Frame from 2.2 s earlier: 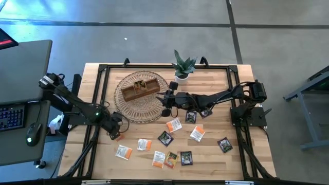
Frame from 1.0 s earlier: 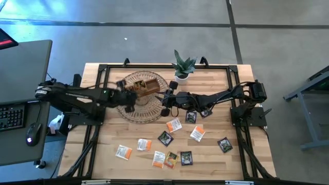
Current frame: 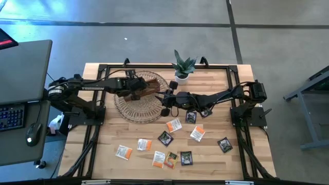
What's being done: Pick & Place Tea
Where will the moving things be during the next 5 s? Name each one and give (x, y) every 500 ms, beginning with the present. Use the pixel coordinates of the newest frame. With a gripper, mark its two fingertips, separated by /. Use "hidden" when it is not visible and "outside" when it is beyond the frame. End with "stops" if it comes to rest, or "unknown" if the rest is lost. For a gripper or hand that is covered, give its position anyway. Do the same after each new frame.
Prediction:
orange tea packet: (151, 82) (152, 82) (153, 82) (152, 82) (152, 82) hidden hidden hidden (140, 84) stops
robot's left gripper: (138, 81)/(138, 81) (139, 84)/(139, 85) (141, 81)/(142, 86) (132, 80)/(133, 82) (130, 86)/(130, 86) stops
robot's right gripper: (155, 96)/(156, 93) (155, 96)/(156, 93) (155, 97)/(156, 94) (154, 95)/(154, 95) (146, 95)/(146, 93) (141, 85)/(143, 82) (142, 84)/(142, 84) (143, 85)/(143, 85) (144, 84)/(144, 82) (144, 85)/(144, 83) (143, 100)/(143, 99)

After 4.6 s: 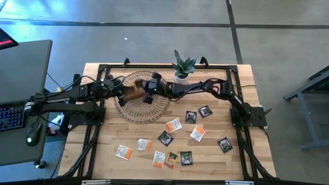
yellow and green tea packet: (171, 160) (171, 160) (171, 160) (171, 160) hidden hidden hidden (141, 90) (140, 89) (140, 86) (140, 85)
robot's right gripper: (143, 87)/(143, 86) (145, 111)/(145, 110) (159, 137)/(159, 132) (166, 155)/(166, 150) (173, 160)/(174, 154) (173, 155)/(173, 154) (154, 110)/(155, 110) (139, 85)/(139, 85) (142, 86)/(142, 85) (141, 89)/(141, 86) (145, 94)/(145, 92)

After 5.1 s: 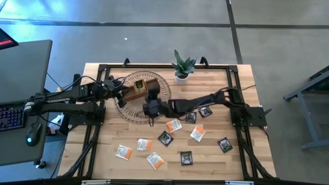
dark purple tea packet: (187, 158) (187, 158) (187, 158) (187, 158) (187, 158) (187, 158) (187, 158) (178, 146) (175, 130) (172, 113) (169, 99)
robot's right gripper: (145, 99)/(145, 96) (161, 118)/(160, 116) (175, 120)/(175, 117) (176, 132)/(176, 129) (182, 151)/(182, 146) (189, 155)/(188, 150) (189, 154)/(188, 149) (181, 141)/(181, 141) (171, 113)/(171, 113) (163, 87)/(164, 87) (171, 102)/(171, 98)

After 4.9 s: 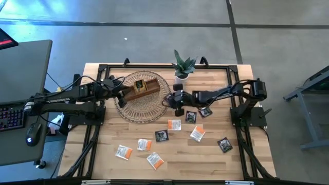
robot's right gripper: (169, 101)/(169, 98) (176, 103)/(176, 98) (174, 101)/(173, 96) (171, 97)/(171, 97) (165, 95)/(165, 95) (160, 95)/(160, 94) (169, 106)/(168, 102) (169, 105)/(168, 100) (170, 104)/(169, 100) (169, 104)/(169, 104) (168, 103)/(168, 103)

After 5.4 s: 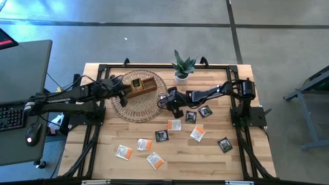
dark purple tea packet: (164, 100) (158, 103) (158, 102) (156, 102) (150, 96) (145, 88) (146, 82) stops
robot's left gripper: (131, 86)/(133, 89) (146, 93)/(147, 97) (155, 100)/(155, 108) (156, 99)/(156, 103) (154, 99)/(154, 100) (146, 84)/(146, 84) (149, 81)/(149, 81) (145, 76)/(146, 77) (146, 76)/(148, 78) (138, 78)/(139, 81) (138, 80)/(140, 83)
robot's right gripper: (167, 103)/(167, 103) (163, 104)/(163, 104) (162, 103)/(162, 103) (160, 102)/(160, 102) (159, 98)/(159, 96) (157, 92)/(157, 89) (157, 93)/(157, 90) (156, 93)/(157, 90) (157, 98)/(157, 95) (174, 116)/(174, 111) (199, 112)/(200, 107)

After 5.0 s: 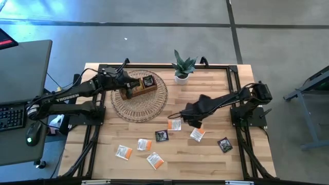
dark purple tea packet: hidden hidden (205, 112) (203, 111) (202, 110) (201, 110) (195, 109) (187, 107) (180, 110) (176, 111) (176, 112)
robot's left gripper: (138, 80)/(140, 83) (138, 80)/(140, 83) (139, 79)/(140, 82) (139, 79)/(140, 82) (139, 79)/(140, 82) (139, 79)/(140, 82) (139, 79)/(140, 82) (140, 82)/(141, 84) (157, 97)/(157, 101) (172, 100)/(171, 105) (175, 105)/(175, 111)
robot's right gripper: (199, 112)/(200, 107) (209, 112)/(213, 109) (210, 112)/(214, 110) (204, 108)/(208, 106) (203, 108)/(207, 106) (204, 108)/(206, 106) (194, 105)/(194, 105) (190, 103)/(190, 103) (184, 107)/(184, 107) (178, 108)/(178, 108) (177, 107)/(177, 107)

